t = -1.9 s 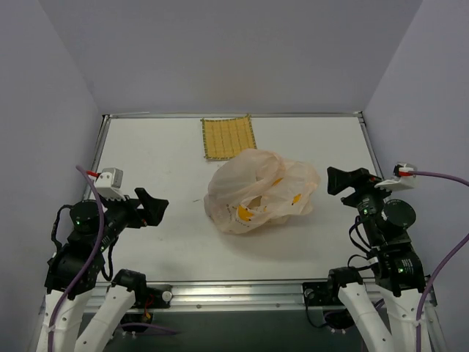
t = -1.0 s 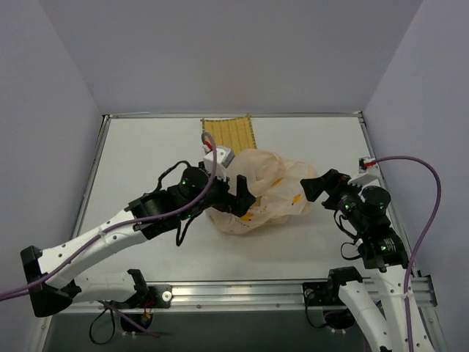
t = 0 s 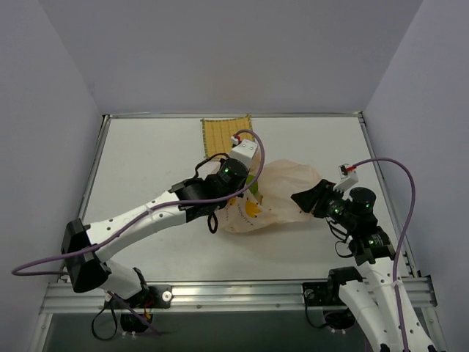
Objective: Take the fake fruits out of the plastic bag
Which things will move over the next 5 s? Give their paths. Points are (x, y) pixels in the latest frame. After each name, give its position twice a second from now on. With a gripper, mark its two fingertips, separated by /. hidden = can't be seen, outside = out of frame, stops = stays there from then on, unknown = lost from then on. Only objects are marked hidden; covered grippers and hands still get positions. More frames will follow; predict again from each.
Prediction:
pale orange plastic bag: (265, 194) (249, 199) (244, 203) (239, 205) (239, 204) (240, 204) (241, 205) (235, 200) stops
red fruit bunch with leaves: hidden (240, 196) hidden hidden (231, 202) (231, 201) (230, 201) (228, 199) stops
robot's left gripper: (240, 178)/(241, 178) (197, 195)/(197, 195) (189, 216)/(189, 216) (188, 218)/(188, 218) (188, 216)/(188, 216) (190, 218)/(190, 218) (189, 219)/(189, 219) (190, 219)/(190, 219) (189, 223)/(193, 223) (175, 189)/(199, 188) (197, 188)/(211, 189)
robot's right gripper: (292, 196)/(298, 197) (289, 199)/(289, 199) (279, 202)/(279, 202) (280, 206)/(280, 206) (279, 187)/(300, 192) (245, 215)/(245, 215) (231, 204)/(231, 204) (230, 164)/(230, 164) (231, 168)/(231, 168) (227, 171)/(227, 171) (226, 174)/(226, 174)

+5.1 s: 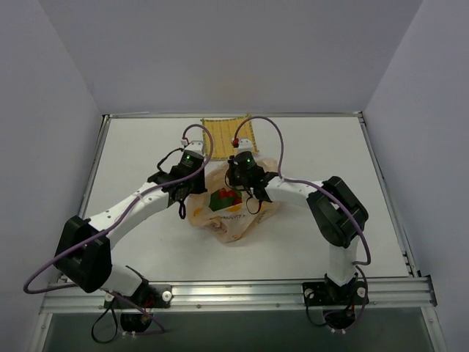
pale orange plastic bag: (234, 200) (234, 199) (236, 206) (237, 206) (236, 205) (238, 204) (243, 204) (245, 203) (246, 203) (252, 199) (254, 199)
red fruit bunch with leaves: (227, 198) (226, 198) (231, 200) (232, 199) (233, 199) (234, 199) (235, 199) (235, 199) (236, 199) (240, 198) (243, 202)
round bumpy green fruit: hidden hidden hidden hidden hidden (244, 187) (245, 186) (246, 186) hidden (253, 188) hidden
robot's left gripper: (202, 185)/(203, 186) (201, 180)/(201, 180) (202, 179)/(202, 179) (206, 175)/(207, 175) (171, 171)/(193, 166) (202, 211)/(224, 210) (218, 210)/(218, 210) (221, 212)/(221, 212) (221, 211)/(221, 211) (220, 213)/(220, 213) (219, 217)/(219, 217)
robot's right gripper: (228, 174)/(228, 174) (232, 192)/(242, 189) (260, 228)/(261, 228) (259, 233)/(260, 233) (259, 232)/(260, 232) (258, 231)/(260, 231) (256, 224)/(266, 223) (247, 202)/(262, 200) (256, 204)/(263, 202) (283, 201)/(283, 201) (290, 202)/(290, 202)

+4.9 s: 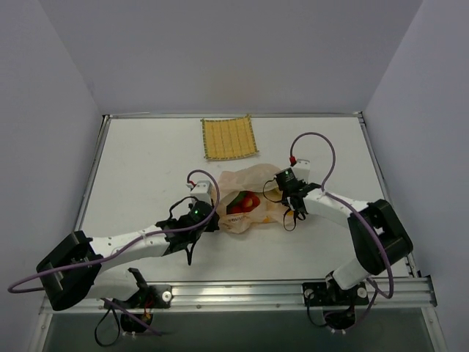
pale orange plastic bag: (254, 199) (254, 199) (259, 198) (260, 197) (259, 197) (254, 200) (253, 201) (249, 200) (246, 207) stops
red fruit bunch with leaves: (243, 202) (243, 201) (242, 200) (241, 200) (239, 200) (245, 196) (240, 191) (237, 185) (234, 189) (231, 177) (230, 144)
robot's left gripper: (219, 217)/(219, 217) (221, 218)/(221, 218) (221, 216)/(221, 216) (220, 216)/(220, 216) (217, 216)/(217, 216) (212, 217)/(212, 217) (215, 216)/(215, 216) (220, 222)/(220, 222) (218, 231)/(218, 231) stops
robot's right gripper: (292, 199)/(292, 199) (278, 197)/(295, 199) (253, 207)/(263, 205) (235, 206)/(252, 200) (237, 204)/(243, 201) (253, 203)/(260, 201) (242, 199)/(248, 197) (246, 177)/(252, 178) (233, 192)/(239, 191) (238, 171)/(244, 171) (236, 121)/(243, 121)

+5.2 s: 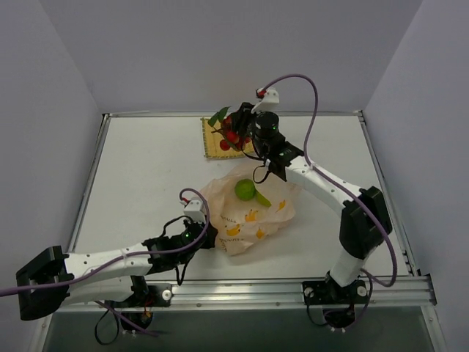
red fruit bunch with leaves: (229, 131) (225, 126) (216, 133) (209, 137) stops
robot's left gripper: (218, 232)/(218, 232) (214, 235)/(214, 235) (212, 236)/(212, 236) (213, 236)/(213, 236) (199, 226)/(214, 227) (234, 206)/(236, 207) (232, 182)/(233, 183) (234, 190)/(234, 190) (231, 216)/(232, 216) (226, 215)/(227, 215) (223, 215)/(225, 216)
robot's right gripper: (233, 115)/(240, 116) (231, 108)/(237, 108) (220, 125)/(227, 124) (225, 119)/(247, 117) (250, 184)/(251, 184) (268, 214)/(268, 214) (278, 222)/(278, 222) (258, 224)/(259, 224) (250, 208)/(262, 206) (250, 191)/(252, 190) (259, 180)/(260, 180)

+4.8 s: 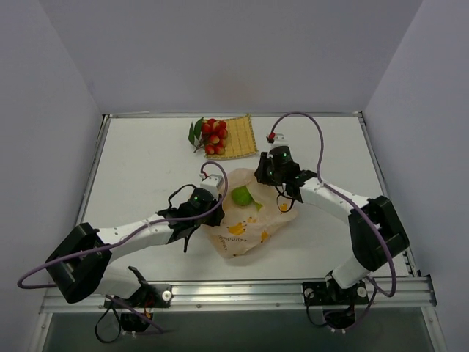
pale orange plastic bag: (250, 213) (248, 211) (241, 219) (236, 214) stops
round bumpy green fruit: (241, 196) (243, 196) (238, 202) hidden hidden (234, 199) (234, 170) hidden hidden hidden hidden
light green pear: (257, 203) (257, 203) (249, 212) (246, 210) stops
robot's left gripper: (224, 215)/(225, 215) (227, 206)/(238, 209) (232, 205)/(245, 209) (225, 199)/(245, 206) (236, 194)/(248, 198) (228, 198)/(242, 203) (222, 187)/(236, 192) (233, 125)/(249, 124) (233, 118)/(248, 116) (232, 125)/(246, 124) (233, 124)/(252, 122)
robot's right gripper: (257, 174)/(258, 174) (261, 186)/(262, 186) (258, 196)/(260, 196) (257, 197)/(258, 197) (255, 201)/(257, 201) (256, 201)/(258, 200) (256, 195)/(258, 195) stops

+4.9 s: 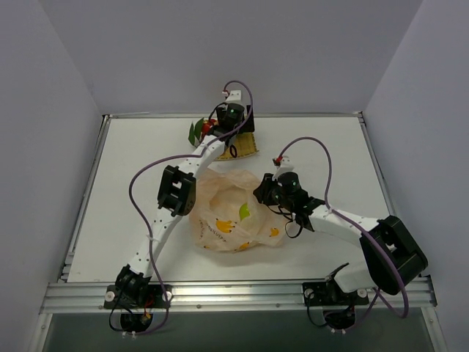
pale orange plastic bag: (235, 210) (235, 211) (235, 211) (235, 211) (237, 222) (235, 221) (234, 217) (238, 216) (241, 215) (237, 220) (234, 223)
light green pear: (245, 212) (245, 212) (245, 212) (245, 212) (250, 220) (249, 216) (251, 211) (250, 211) (249, 212) (251, 178) hidden
robot's left gripper: (233, 123)/(252, 122) (235, 125)/(255, 124) (254, 133)/(267, 135) (231, 209)/(240, 211) (228, 231)/(241, 235) (241, 215)/(262, 222) (243, 209)/(262, 216) (243, 209)/(258, 215) (237, 208)/(251, 214) (243, 182)/(257, 187) (247, 138)/(264, 139)
robot's right gripper: (255, 192)/(257, 192) (259, 190)/(262, 190) (252, 200)/(265, 198) (256, 214)/(262, 214) (270, 229)/(270, 229) (266, 223)/(266, 223) (267, 219)/(267, 219) (268, 215)/(268, 215) (271, 212)/(271, 212) (269, 222)/(269, 222) (262, 231)/(262, 231)

